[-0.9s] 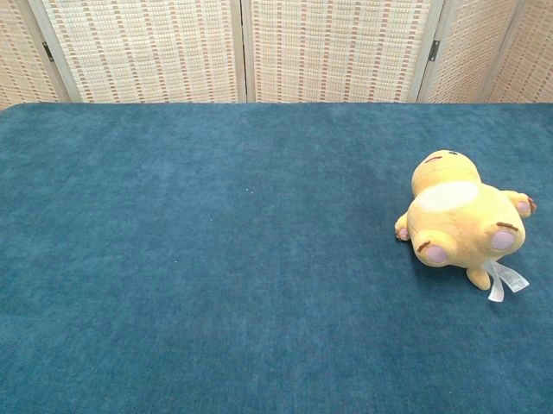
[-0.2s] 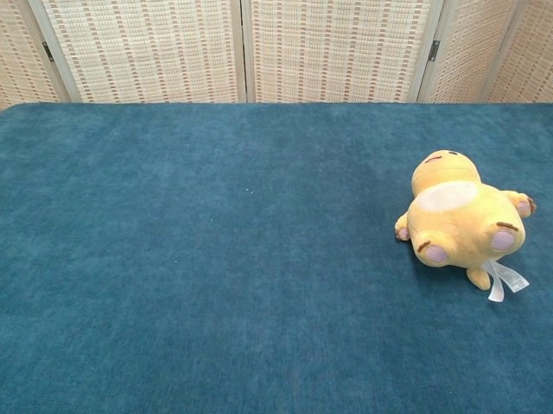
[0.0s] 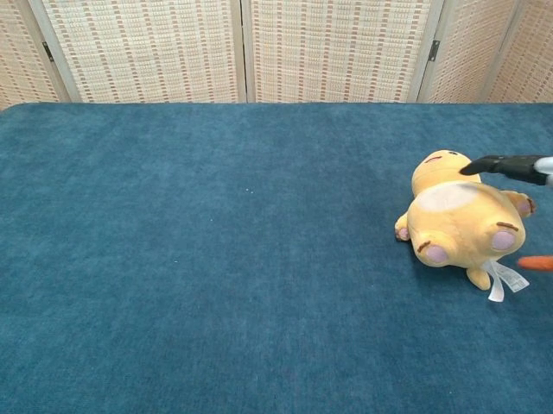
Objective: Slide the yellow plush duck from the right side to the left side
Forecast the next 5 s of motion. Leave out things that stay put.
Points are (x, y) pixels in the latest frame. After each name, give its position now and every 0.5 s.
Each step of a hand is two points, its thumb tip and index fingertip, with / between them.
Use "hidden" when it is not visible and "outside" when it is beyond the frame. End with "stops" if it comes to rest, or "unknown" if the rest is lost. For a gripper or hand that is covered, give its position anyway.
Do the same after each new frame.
yellow plush duck: (461, 216) (454, 214) (340, 206) (278, 291) (279, 281) (280, 276) (280, 276) (280, 276) (277, 275) (220, 232) (38, 240)
left robot hand: outside outside outside outside outside outside (87, 310)/(147, 182) (238, 354)/(325, 242) (277, 337)/(335, 262) (232, 278)/(260, 220) (26, 299)/(67, 246)
right robot hand: (519, 262)/(461, 172) (466, 242)/(424, 191) (366, 249)/(308, 187) (321, 330)/(252, 271) (390, 335)/(300, 234) outside outside outside outside outside outside

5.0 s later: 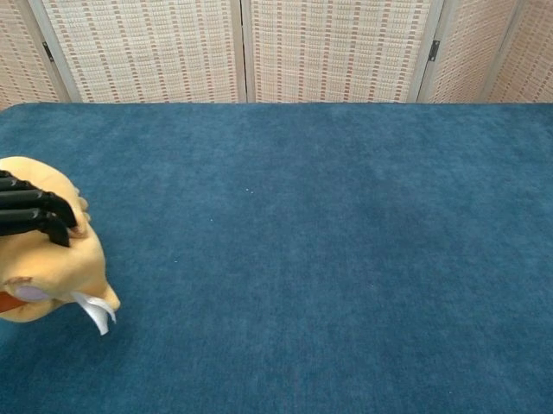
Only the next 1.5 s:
yellow plush duck: (38, 240) (21, 291) (86, 281) (101, 281)
left robot hand: (26, 299)/(67, 246) (11, 340)/(65, 272) (3, 325)/(56, 219) outside

